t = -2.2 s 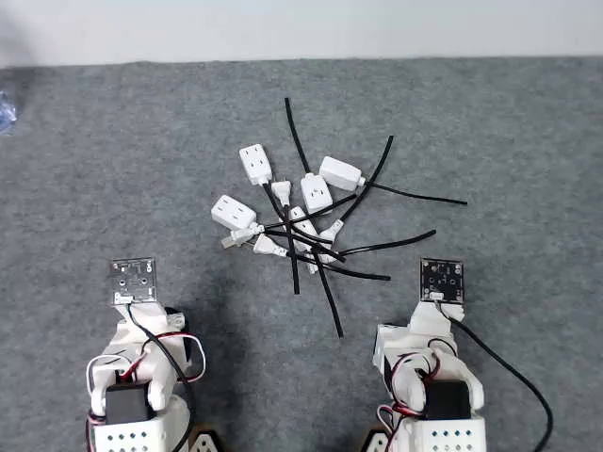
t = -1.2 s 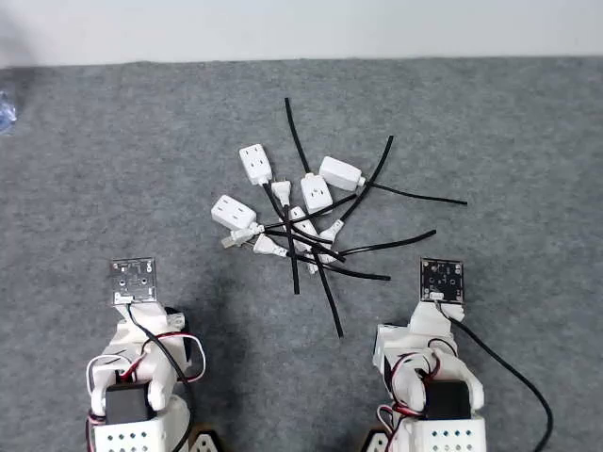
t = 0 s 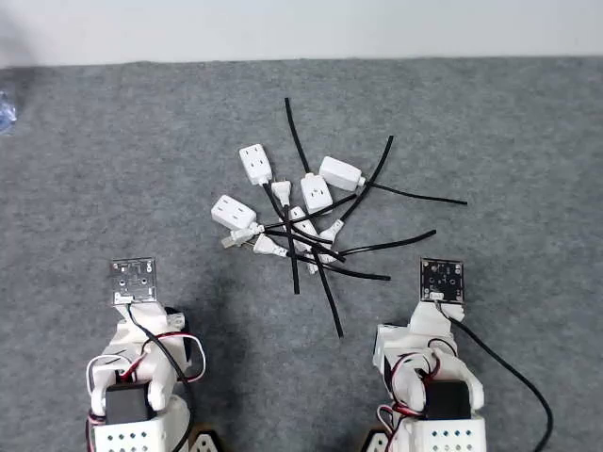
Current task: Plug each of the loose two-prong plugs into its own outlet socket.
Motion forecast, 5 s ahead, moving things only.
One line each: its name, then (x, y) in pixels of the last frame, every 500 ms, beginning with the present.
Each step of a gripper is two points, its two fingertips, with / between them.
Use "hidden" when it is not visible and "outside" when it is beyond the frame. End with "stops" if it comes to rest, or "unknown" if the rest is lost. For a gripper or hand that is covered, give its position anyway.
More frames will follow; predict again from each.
left gripper: (151, 322)/(170, 315) (151, 322)/(170, 315) (151, 322)/(170, 315) (151, 322)/(170, 315) (151, 322)/(170, 315) (151, 322)/(170, 315) (151, 322)/(170, 315) (151, 322)/(170, 315) (151, 322)/(170, 315) (162, 319)/(182, 313) (172, 302)/(194, 298)

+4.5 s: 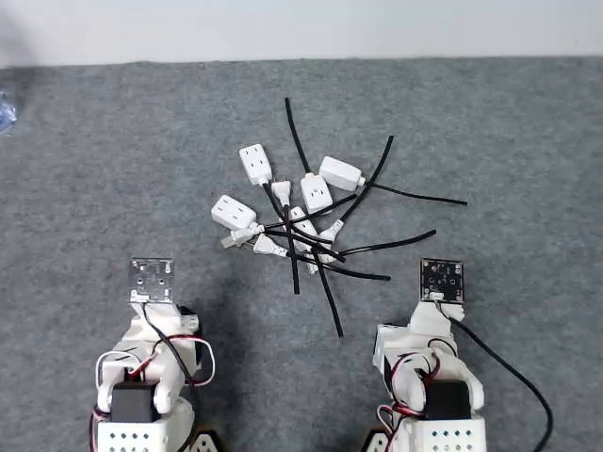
left gripper: (162, 319)/(182, 313) (172, 302)/(194, 298) (173, 280)/(198, 276) (151, 266)/(181, 261) (102, 256)/(138, 247) (90, 224)/(131, 216) (140, 190)/(179, 195) (191, 185)/(228, 192) (207, 202)/(253, 191) (207, 216)/(260, 189) (215, 228)/(269, 195)

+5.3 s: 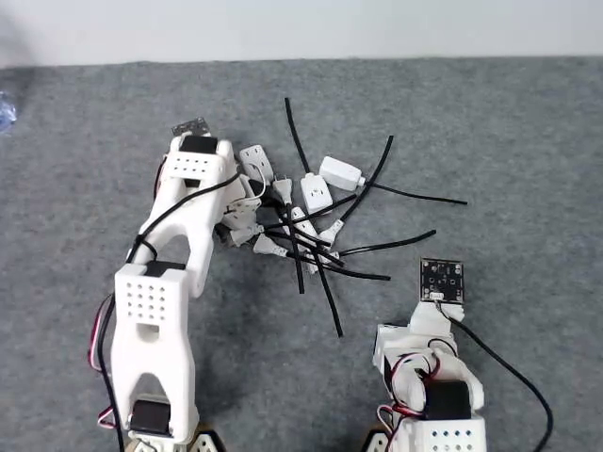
white outlet socket with black cord: (268, 231) (267, 234) (267, 234) (266, 238) (266, 243) (266, 244) (266, 244) (266, 244) (273, 250) (281, 260) (282, 257)
white two-prong plug with black cord: (284, 223) (285, 224) (285, 224) (283, 225) (281, 227) (281, 228) (281, 228) (281, 228) (281, 231) (276, 237) (277, 236)
white two-prong plug with black cord: (291, 230) (282, 233) (282, 233) (282, 233) (279, 233) stops
left gripper: (223, 238)/(277, 203) (207, 235)/(265, 197) (200, 229)/(256, 189) (191, 229)/(236, 204) (186, 231)/(218, 214) (186, 213)/(221, 210) (193, 209)/(210, 230) (204, 213)/(206, 254) (216, 218)/(216, 259) (232, 225)/(230, 265) (240, 230)/(238, 268)

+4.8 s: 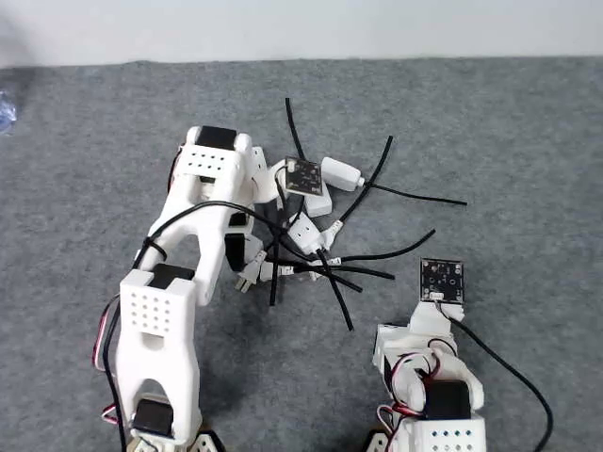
white outlet socket with black cord: (281, 260) (283, 251) (214, 206) (46, 226) (26, 284) (32, 300) (34, 305) stops
white outlet socket with black cord: (267, 200) (265, 200) (220, 178) (204, 180) stops
white two-prong plug with black cord: (276, 237) (278, 234) (229, 226) (167, 288) (154, 304) stops
white two-prong plug with black cord: (277, 236) (277, 234) (223, 202) (212, 200) stops
left gripper: (240, 229)/(238, 270) (240, 233)/(237, 264) (167, 216)/(165, 246) (31, 257)/(30, 280) (0, 316)/(17, 335) (3, 336)/(40, 342) (8, 347)/(64, 337) outside outside outside (30, 315)/(81, 289)

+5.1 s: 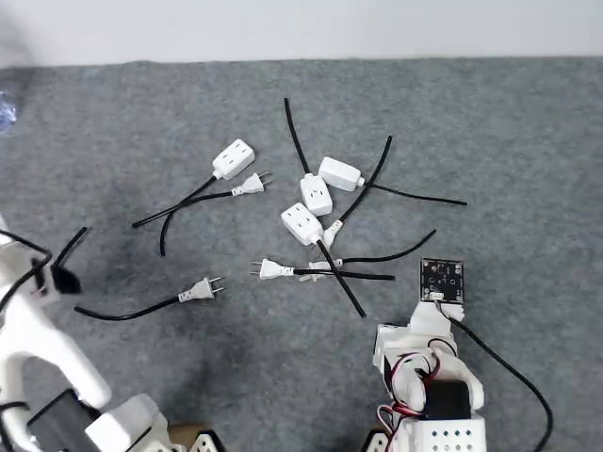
white outlet socket with black cord: (323, 252) (323, 252) (322, 253) (321, 256) (319, 258) (319, 258) (320, 263) (322, 266) (324, 267) (324, 267) (326, 275)
white two-prong plug with black cord: (318, 271) (318, 271) (318, 272) (318, 274) (318, 276) (318, 276) (317, 282) (316, 289) stops
white two-prong plug with black cord: (366, 259) (366, 259) (366, 259) (366, 260) (366, 261) (366, 261) (366, 261) (366, 261) (366, 261) (367, 259) (448, 271)
left gripper: (30, 315)/(81, 289) (83, 297)/(133, 272) (117, 286)/(166, 262) (122, 286)/(171, 264) stops
right gripper: (394, 331)/(415, 330) (379, 330)/(403, 327) (370, 312)/(401, 306) (370, 268)/(413, 260) (375, 247)/(427, 234) (379, 255)/(427, 236) (371, 275)/(396, 246) (364, 284)/(374, 252) (363, 278)/(368, 251) (371, 264)/(372, 252) (450, 273)/(453, 262)

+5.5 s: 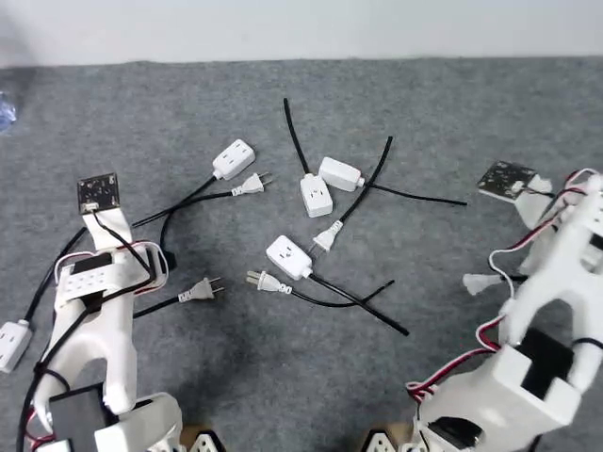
white outlet socket with black cord: (327, 282) (327, 282) (327, 282) (329, 279) (331, 275) (330, 266) hidden (213, 315) (215, 310) (216, 305) (217, 302)
white two-prong plug with black cord: (529, 282) (529, 302) stops
left gripper: (125, 285)/(174, 264) (125, 285)/(174, 264) (100, 290)/(149, 264) (79, 296)/(127, 269) (58, 302)/(105, 275) (30, 309)/(75, 281) outside outside outside outside (207, 247)/(256, 250)
right gripper: (529, 282)/(534, 272) (476, 280)/(484, 258) (351, 301)/(354, 279) (348, 294)/(351, 276) (346, 287)/(348, 273) (329, 276)/(330, 265) (269, 291)/(266, 281) (226, 314)/(220, 305) (290, 308)/(293, 296) (354, 301)/(367, 288) (392, 298)/(411, 282)

